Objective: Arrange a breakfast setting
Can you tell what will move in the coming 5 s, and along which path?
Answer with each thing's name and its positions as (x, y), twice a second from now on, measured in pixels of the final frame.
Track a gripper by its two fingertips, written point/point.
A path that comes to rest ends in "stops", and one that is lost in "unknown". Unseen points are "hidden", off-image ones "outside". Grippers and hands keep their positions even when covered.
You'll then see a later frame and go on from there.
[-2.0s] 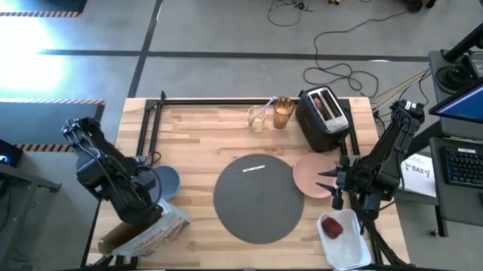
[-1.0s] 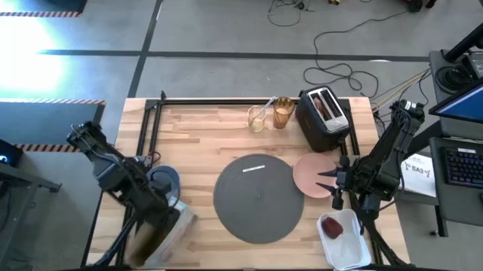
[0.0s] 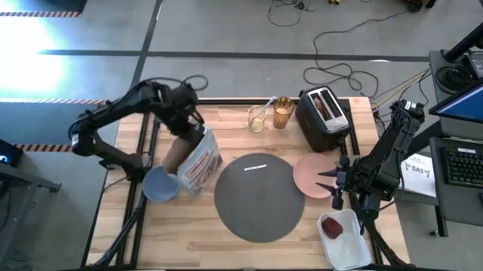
cereal box: (193, 158) (190, 143) (189, 128) (185, 121) (181, 118) stops
robot's left gripper: (192, 139)/(192, 139) (191, 107)/(191, 107) (184, 97)/(184, 97) (180, 89)/(180, 89) (176, 86)/(176, 86) (172, 73)/(175, 74) (164, 106)/(170, 108) (169, 134)/(178, 138) (170, 149)/(182, 152) (166, 150)/(178, 151) (167, 142)/(179, 143)

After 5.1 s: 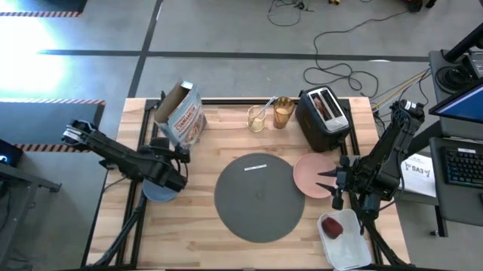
cereal box: (181, 118) (183, 116) (185, 115) (183, 112) (174, 108) (159, 108) stops
robot's left gripper: (168, 142)/(179, 143) (169, 137)/(182, 139) (176, 134)/(189, 137) (179, 131)/(186, 132) (173, 128)/(178, 128) (159, 128)/(164, 127) (161, 128)/(169, 128) (158, 138)/(172, 135) (167, 155)/(181, 159) (170, 183)/(183, 190) (178, 187)/(190, 195)

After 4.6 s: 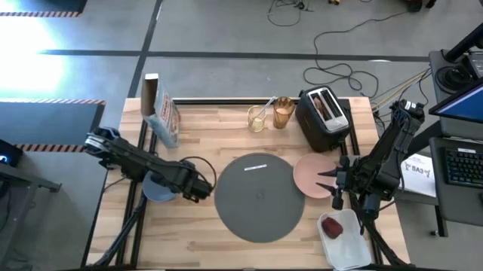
blue bowl: (162, 184) (162, 184) (167, 182) (190, 172) (230, 157) (238, 174) (240, 187) (242, 193) stops
robot's left gripper: (171, 183)/(183, 191) (178, 187)/(189, 195) (180, 189)/(183, 192) (202, 186)/(202, 186) (231, 176)/(231, 176) (236, 193)/(236, 193) (236, 208)/(236, 208) (239, 211)/(238, 213) (246, 200)/(245, 210) (259, 210)/(258, 214) (262, 221)/(262, 221)

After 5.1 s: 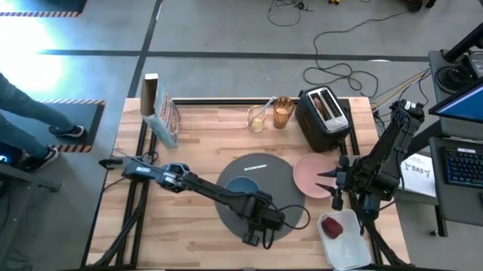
blue bowl: (242, 194) (236, 191) (235, 189) (230, 182) (221, 173) stops
round gray tray: (260, 198) (260, 198) (259, 197) (252, 193) (243, 187) stops
robot's left gripper: (261, 223)/(261, 223) (261, 220)/(261, 220) (260, 221)/(260, 221) (249, 216)/(249, 216) (234, 207)/(234, 207) (236, 206)/(236, 206) (253, 204)/(253, 205) (282, 196)/(280, 201) (297, 192)/(295, 195) (301, 187)/(299, 190) (302, 185)/(300, 188)

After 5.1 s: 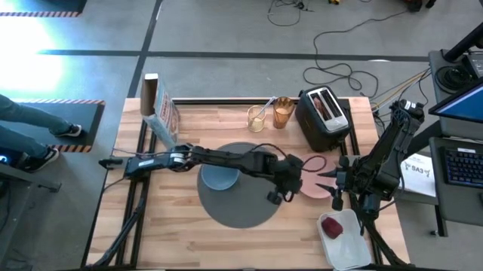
pink plate: (316, 175) (316, 175) (316, 175) (316, 175) (316, 175) (316, 175) (316, 175) (316, 175) (317, 177) (288, 173) (276, 174)
robot's left gripper: (296, 184)/(294, 188) (262, 185)/(260, 189) (238, 192)/(238, 197) (240, 200)/(239, 205) (245, 196)/(244, 200) (241, 199)/(240, 203) (238, 203)/(236, 207) (234, 206)/(232, 210) (234, 206)/(232, 210) (233, 208)/(231, 212) (223, 219)/(221, 223)
robot's right gripper: (316, 184)/(317, 176) (316, 184)/(317, 176) (313, 181)/(315, 172) (311, 180)/(313, 172) (303, 183)/(305, 176) (306, 178)/(312, 173) (309, 193)/(315, 188) (306, 198)/(311, 192) (306, 196)/(307, 195) (293, 194)/(293, 194) (277, 201)/(277, 201)

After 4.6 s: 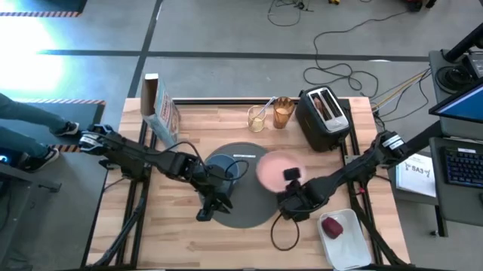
pink plate: (281, 172) (275, 174) (268, 176) (263, 178) stops
robot's left gripper: (231, 209)/(229, 213) (223, 219)/(221, 223) (222, 220)/(220, 224) (222, 220)/(220, 224) (222, 220)/(220, 224) (224, 220)/(222, 224) (229, 218)/(227, 222) (235, 200)/(233, 204) (242, 186)/(241, 190) (246, 193)/(245, 198) (244, 192)/(242, 196)
robot's right gripper: (287, 193)/(287, 192) (276, 200)/(276, 200) (274, 195)/(274, 194) (273, 195)/(273, 194) (272, 197)/(270, 193) (274, 195)/(272, 190) (272, 171)/(272, 167) (268, 143)/(269, 136) (261, 127)/(261, 121) (260, 124)/(259, 118) (258, 122)/(257, 117)

